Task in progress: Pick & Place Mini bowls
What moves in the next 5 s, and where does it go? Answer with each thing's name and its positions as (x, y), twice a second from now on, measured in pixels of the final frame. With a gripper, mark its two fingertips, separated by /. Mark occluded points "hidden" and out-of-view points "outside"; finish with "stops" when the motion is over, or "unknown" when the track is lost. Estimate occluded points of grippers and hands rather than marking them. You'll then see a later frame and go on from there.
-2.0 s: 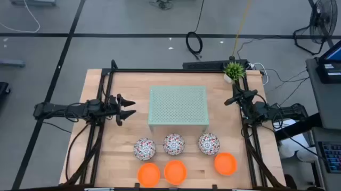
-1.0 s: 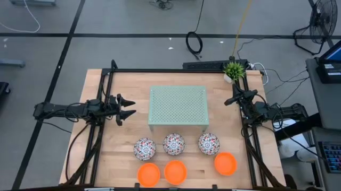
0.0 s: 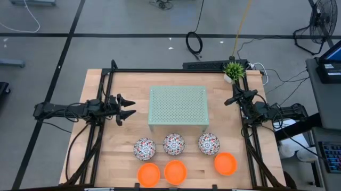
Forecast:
robot's right gripper: (233, 84)/(233, 84) (233, 84)/(233, 84) (233, 84)/(233, 84) (233, 84)/(233, 84) (233, 84)/(233, 84) (233, 84)/(233, 84) (229, 86)/(229, 86) (220, 94)/(220, 94) (220, 94)/(220, 94) (214, 127)/(214, 126) (214, 140)/(213, 129)

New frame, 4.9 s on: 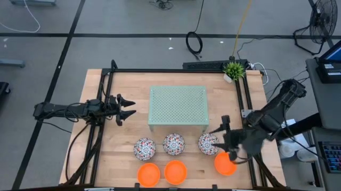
patterned mini bowl: (209, 144) (209, 144) (209, 144) (209, 144) (210, 145) (212, 147) (210, 149) (197, 136) (175, 103) (178, 96) (180, 92)
robot's right gripper: (210, 142)/(209, 132) (221, 135)/(225, 126) (215, 139)/(218, 131) (212, 142)/(215, 135) (213, 139)/(214, 136) (213, 137)/(213, 137) (211, 140)/(211, 140) (198, 126)/(198, 126) (177, 91)/(177, 91) (178, 88)/(178, 88) (184, 84)/(184, 84)

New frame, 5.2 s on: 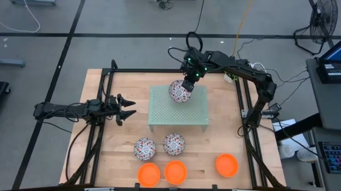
patterned mini bowl: (144, 149) (144, 149) (144, 149) (144, 149) (144, 149) (144, 149) (144, 149) (144, 149) (144, 149) (143, 145) (141, 139)
robot's left gripper: (136, 103)/(136, 111) (136, 103)/(136, 111) (136, 103)/(136, 111) (136, 103)/(136, 111) (136, 103)/(136, 111) (137, 117)/(132, 126) (139, 130)/(140, 137) (136, 142)/(141, 148) (135, 143)/(140, 149) (135, 137)/(141, 142) (130, 132)/(136, 137)
robot's right gripper: (183, 83)/(183, 83) (183, 86)/(184, 85) (183, 81)/(185, 77) (206, 89)/(207, 82) (216, 107)/(214, 100) (216, 110)/(214, 104) (218, 109)/(215, 102) (222, 107)/(220, 99) (224, 106)/(222, 98) (223, 106)/(220, 99) (222, 107)/(219, 100)

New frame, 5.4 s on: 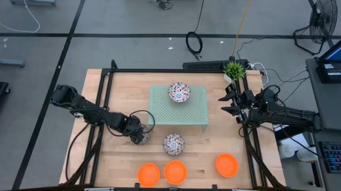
patterned mini bowl: (140, 134) (140, 135) (140, 135) (140, 135) (140, 135) (140, 135) (140, 136) (141, 139) (136, 147) stops
robot's left gripper: (130, 131)/(136, 136) (130, 129)/(137, 134) (125, 125)/(132, 131) (127, 127)/(134, 132) (126, 130)/(133, 134) (129, 137)/(135, 142) (130, 132)/(136, 137) (133, 139)/(138, 145) (123, 141)/(129, 147) (127, 137)/(132, 143) (128, 136)/(133, 142)

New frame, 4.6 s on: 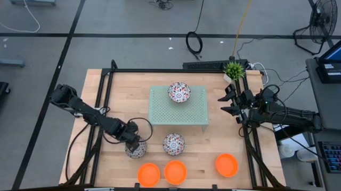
patterned mini bowl: (136, 147) (136, 148) (136, 148) (137, 147) (139, 146) (155, 126) (169, 101) (174, 91) (176, 87) (175, 93) (182, 75)
robot's left gripper: (127, 136)/(133, 143) (128, 136)/(134, 142) (134, 138)/(135, 141) (134, 139)/(135, 140) (136, 138)/(137, 139) (153, 114)/(153, 114) (162, 89)/(162, 90) (167, 86)/(167, 87) (167, 85)/(167, 85) (163, 91)/(171, 102) (158, 106)/(161, 124)
robot's right gripper: (222, 107)/(219, 100) (221, 107)/(219, 100) (221, 107)/(219, 100) (221, 107)/(219, 100) (221, 107)/(219, 100) (219, 113)/(216, 106) (193, 111)/(194, 100) (178, 101)/(184, 91) (184, 89)/(185, 87) (183, 84)/(183, 84) (186, 66)/(186, 66)

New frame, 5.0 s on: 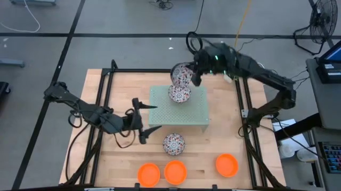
patterned mini bowl: (182, 75) (181, 84) (180, 87) (180, 90) stops
robot's left gripper: (158, 106)/(161, 124) (151, 106)/(155, 123) (152, 107)/(155, 124) (152, 106)/(155, 123) (154, 110)/(156, 127) (168, 139)/(162, 155) (160, 118)/(162, 134) (163, 131)/(163, 147) (160, 134)/(166, 142) (159, 140)/(165, 146) (162, 143)/(168, 149)
robot's right gripper: (186, 66)/(186, 66) (183, 77)/(183, 77) (184, 81)/(184, 81) (183, 83)/(185, 81) (181, 79)/(182, 76) (202, 123)/(198, 118) (200, 152)/(196, 146) (185, 144)/(182, 139) (194, 139)/(193, 131) (199, 136)/(198, 129) (199, 136)/(198, 129)

